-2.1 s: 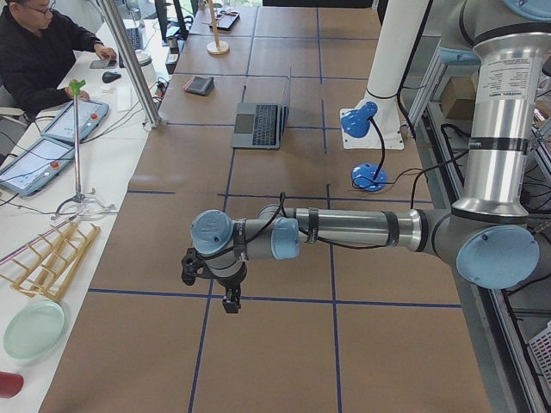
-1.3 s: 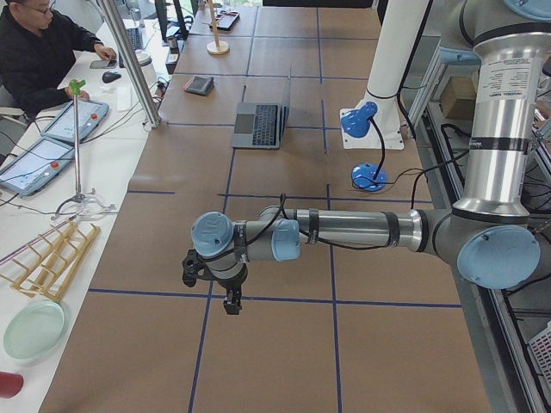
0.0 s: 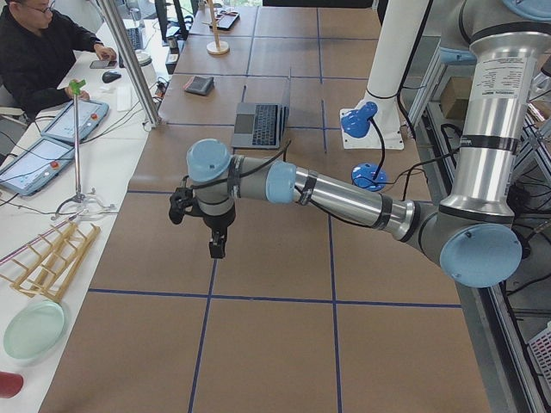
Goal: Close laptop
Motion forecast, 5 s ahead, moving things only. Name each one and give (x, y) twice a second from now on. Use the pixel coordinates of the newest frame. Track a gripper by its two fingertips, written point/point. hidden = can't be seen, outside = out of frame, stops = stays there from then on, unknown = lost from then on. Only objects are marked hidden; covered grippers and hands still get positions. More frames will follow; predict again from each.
robot's left gripper: (225, 234)/(230, 206) (254, 156)/(255, 131) (289, 103)/(287, 83) (306, 93)/(305, 90) (308, 99)/(308, 99) (305, 106)/(305, 106) (299, 109)/(299, 109) (282, 108)/(282, 108) (264, 108)/(264, 108) (256, 116)/(256, 116) (250, 124)/(250, 124)
robot's right gripper: outside (275, 4)/(277, 2) (292, 21)/(294, 21) (306, 47)/(306, 47) (311, 68)/(311, 68) (311, 81)/(311, 81) (303, 82)/(303, 82) (288, 81)/(288, 81) (275, 81)/(275, 81) (263, 92)/(263, 92) (252, 101)/(252, 101)

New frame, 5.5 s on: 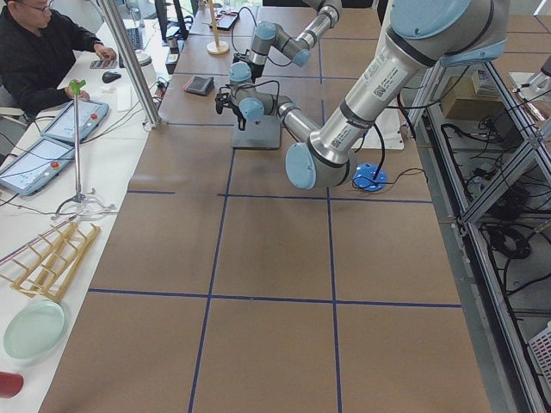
robot's left gripper: (243, 130)/(244, 130) (240, 138)/(240, 138) (240, 140)/(240, 139) (234, 138)/(234, 125) (236, 150)/(236, 131) (237, 198)/(244, 177) (245, 263)/(252, 236) (251, 292)/(257, 262) (254, 297)/(259, 266) stops
robot's right gripper: (248, 102)/(248, 102) (245, 97)/(245, 97) (244, 92)/(244, 92) (245, 77)/(247, 73) (262, 49)/(261, 39) (272, 20)/(269, 11) (276, 0)/outside outside (288, 1)/outside (286, 2)/outside (282, 1)/outside

